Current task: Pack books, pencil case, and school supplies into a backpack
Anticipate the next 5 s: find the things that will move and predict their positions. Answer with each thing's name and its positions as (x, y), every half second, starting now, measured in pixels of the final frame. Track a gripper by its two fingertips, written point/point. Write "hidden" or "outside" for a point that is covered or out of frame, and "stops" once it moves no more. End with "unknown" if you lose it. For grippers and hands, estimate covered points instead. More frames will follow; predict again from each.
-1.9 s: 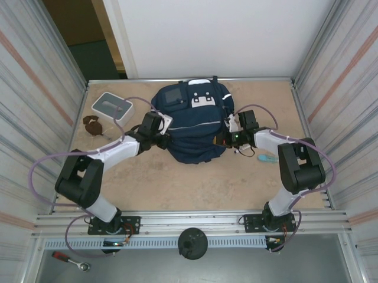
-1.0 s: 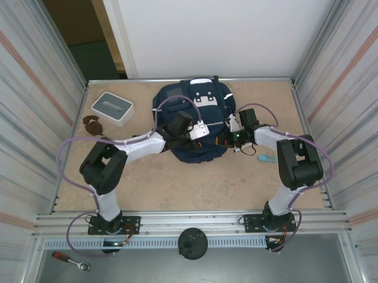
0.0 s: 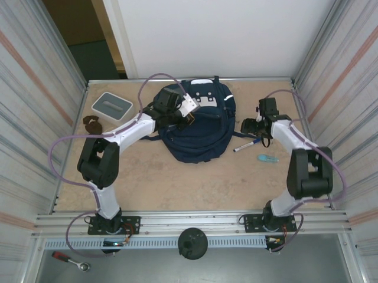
white marker with blue cap: (247, 145) (247, 145) (247, 145) (247, 145) (247, 145) (246, 146) (231, 140) (213, 133) (196, 126) (193, 125) (193, 125)
robot's left gripper: (199, 121)/(199, 122) (198, 123)/(199, 124) (195, 120)/(196, 120) (196, 111)/(197, 112) (194, 110)/(195, 110) (195, 111)/(195, 111) (194, 112)/(195, 112) stops
robot's right gripper: (245, 128)/(261, 131) (247, 128)/(255, 128) (237, 128)/(242, 128) (190, 115)/(197, 116) (233, 128)/(247, 134) (237, 140)/(249, 145) (243, 142)/(243, 142) (201, 128)/(202, 128) (200, 117)/(206, 122) (256, 148)/(271, 160) (255, 152)/(268, 162)

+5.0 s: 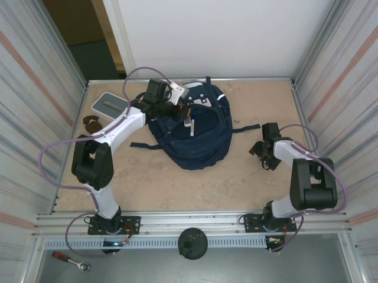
navy blue backpack: (191, 126) (191, 126) (191, 126) (191, 126) (191, 124) (191, 123) stops
teal highlighter: hidden (266, 159) (209, 135) hidden hidden hidden (199, 122) (200, 124) hidden hidden hidden
robot's left gripper: (195, 114)/(195, 114) (194, 114)/(195, 114) (194, 114)/(195, 114) (194, 114)/(195, 114) (195, 113)/(195, 114) (195, 113)/(195, 114) (194, 121)/(197, 125) (178, 108)/(184, 113) (188, 130)/(192, 132) (203, 133)/(207, 146) (212, 130)/(211, 140)
robot's right gripper: (255, 152)/(268, 162) (260, 153)/(264, 155) (205, 130)/(209, 131) (186, 131)/(190, 132) (192, 121)/(197, 122) (195, 115)/(204, 119) (218, 128)/(227, 132) (219, 139)/(228, 144) (227, 118)/(232, 121) (236, 116)/(244, 120) (234, 132)/(242, 136)

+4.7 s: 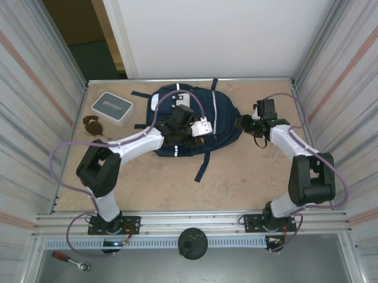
navy blue backpack: (191, 120) (192, 120) (192, 120) (191, 120) (191, 120) (191, 120) (191, 121) (187, 122) (186, 124) (187, 127) (188, 130)
robot's left gripper: (207, 131)/(207, 145) (212, 134)/(212, 138) (212, 135)/(212, 136) (211, 135)/(211, 136) (211, 135)/(211, 136) (211, 135)/(211, 136) (210, 134)/(210, 135) (202, 136)/(202, 137) (210, 140)/(209, 149) (206, 146)/(206, 147) (195, 141)/(194, 152)
robot's right gripper: (238, 123)/(247, 127) (230, 139)/(238, 142) (215, 138)/(220, 138) (213, 137)/(218, 136) (213, 136)/(217, 136) (211, 134)/(214, 134) (215, 132)/(216, 132) (215, 133)/(215, 133) (211, 138)/(211, 138) (218, 139)/(218, 139) (215, 141)/(215, 141)

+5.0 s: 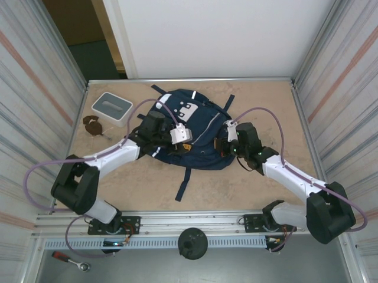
navy blue backpack: (188, 130) (186, 133) (188, 139) (184, 138) stops
robot's left gripper: (195, 141)/(194, 152) (210, 149)/(210, 156) (190, 154)/(190, 155) (196, 149)/(196, 164) (202, 152)/(202, 153) (195, 151)/(195, 152) (163, 122)/(176, 141) (120, 138)/(139, 143) (127, 132)/(145, 139) stops
robot's right gripper: (215, 141)/(215, 141) (209, 144)/(209, 144) (224, 140)/(224, 140) (216, 140)/(216, 140) (216, 141)/(217, 141) (214, 137)/(217, 136) (247, 127)/(269, 130) (256, 136)/(277, 138) (253, 132)/(273, 134) stops

